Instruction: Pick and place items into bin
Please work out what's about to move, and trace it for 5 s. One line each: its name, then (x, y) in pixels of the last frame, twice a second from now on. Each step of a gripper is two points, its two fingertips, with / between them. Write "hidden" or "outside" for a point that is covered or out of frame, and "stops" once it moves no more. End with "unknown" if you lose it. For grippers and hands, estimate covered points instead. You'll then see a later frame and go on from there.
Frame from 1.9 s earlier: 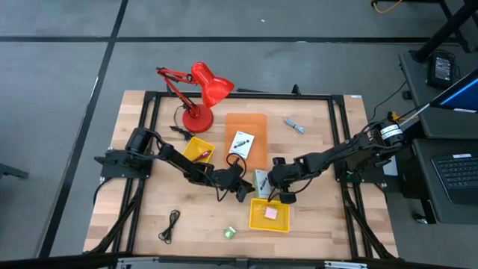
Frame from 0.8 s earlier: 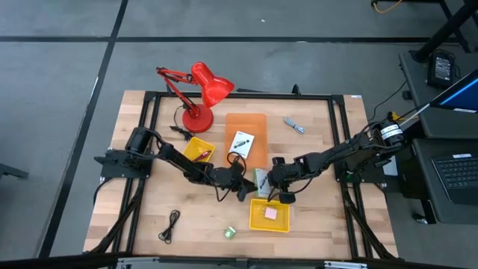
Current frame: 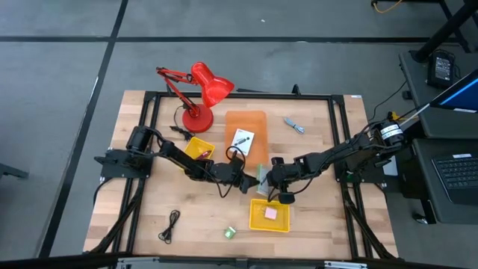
white and green box: (264, 180) (263, 180) (261, 180) (255, 174) (249, 167) (243, 161) (244, 152) (245, 144) (246, 136) stops
robot's left gripper: (257, 179)/(260, 182) (256, 180)/(259, 183) (255, 179)/(257, 180) (256, 181)/(257, 182) (255, 181)/(255, 182) (238, 162)/(239, 164) (235, 152)/(236, 153) (239, 147)/(239, 148) (240, 137)/(240, 138) (240, 136)/(241, 136) (240, 134)/(243, 135)
robot's right gripper: (269, 186)/(269, 186) (268, 185)/(268, 185) (267, 185)/(267, 185) (267, 185)/(267, 185) (272, 180)/(272, 180) (274, 176)/(274, 176) (273, 172)/(273, 172) (272, 169)/(272, 169) (272, 163)/(272, 163) (271, 156)/(271, 156) (272, 156)/(272, 156)

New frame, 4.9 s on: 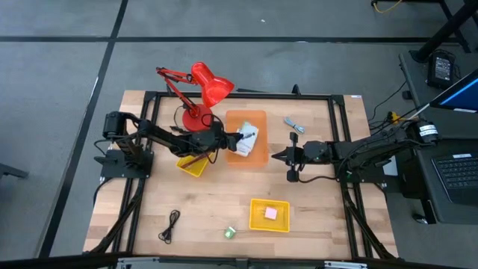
robot's left gripper: (240, 134)/(243, 135) (243, 135)/(245, 137) (246, 155)/(247, 157) (233, 171)/(233, 171) (221, 176)/(221, 176) (221, 175)/(221, 175) (221, 175)/(221, 175) (221, 168)/(221, 168) stops
robot's right gripper: (272, 156)/(272, 156) (272, 156)/(272, 156) (272, 156)/(272, 156) (270, 155)/(270, 155) (270, 151)/(270, 151) (278, 133)/(278, 133) (290, 121)/(290, 120) (291, 126)/(295, 120) (293, 129)/(296, 123) (296, 129)/(299, 123) (295, 131)/(297, 128)

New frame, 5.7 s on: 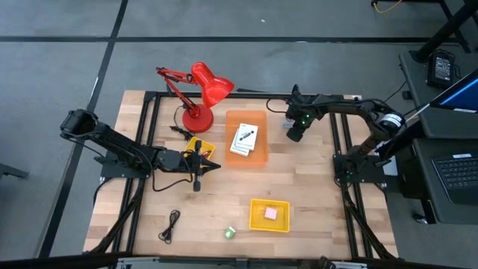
light blue bundled cable: (293, 126) (288, 125) (283, 137) (278, 148) (273, 159) (266, 164) (263, 164) stops
robot's left gripper: (221, 166)/(221, 167) (221, 166)/(221, 167) (221, 166)/(221, 166) (222, 165)/(222, 166) (222, 164)/(222, 164) (224, 168)/(223, 170) (235, 167)/(235, 177) (247, 160)/(247, 172) (256, 160)/(257, 172) (265, 159)/(265, 170) (265, 165)/(265, 166)
robot's right gripper: (296, 130)/(296, 130) (292, 130)/(292, 129) (279, 138)/(280, 137) (268, 159)/(268, 159) (270, 161)/(270, 160) (262, 166)/(262, 165) stops

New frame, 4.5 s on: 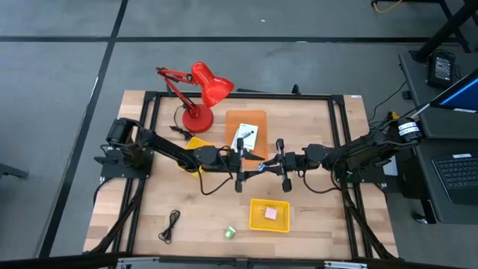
light blue bundled cable: (261, 166) (261, 166) (261, 166) (257, 167) (235, 169) (215, 168) (203, 163) (194, 158) (192, 154) (193, 152) (196, 158)
robot's left gripper: (265, 159)/(265, 170) (265, 165)/(265, 166) (265, 166)/(265, 167) (261, 166)/(261, 167) (242, 171)/(242, 172) (219, 166)/(219, 167) (207, 163)/(207, 164) (199, 158)/(200, 158) (196, 155)/(196, 156) (196, 152)/(197, 152) (198, 156)/(199, 156)

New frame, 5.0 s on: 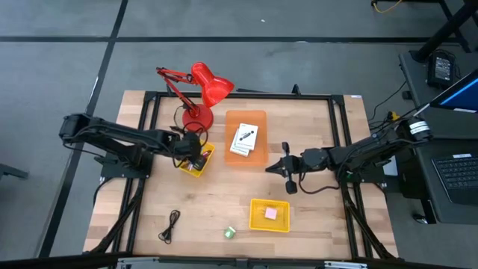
robot's left gripper: (198, 156)/(199, 156) (199, 153)/(201, 155) (198, 152)/(202, 155) (202, 149)/(203, 153) (207, 165)/(207, 167) (203, 188)/(203, 188) (200, 199)/(200, 199) (187, 214)/(187, 214) (177, 224)/(177, 224) (173, 229)/(173, 229) (171, 229)/(171, 229)

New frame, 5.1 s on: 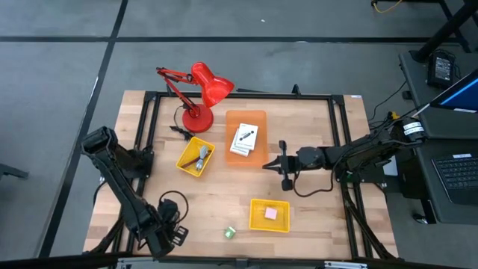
black bundled cable: hidden hidden hidden hidden hidden hidden hidden (193, 212) (203, 207) (207, 203) (207, 186)
robot's left gripper: (172, 229)/(172, 229) (172, 229)/(172, 229) (169, 228)/(173, 230) (168, 226)/(175, 231) (163, 231)/(170, 236) (165, 234)/(166, 235) (175, 229)/(176, 230) (194, 216)/(195, 217) (206, 207)/(206, 208) (210, 204)/(211, 206) (212, 187)/(213, 189)

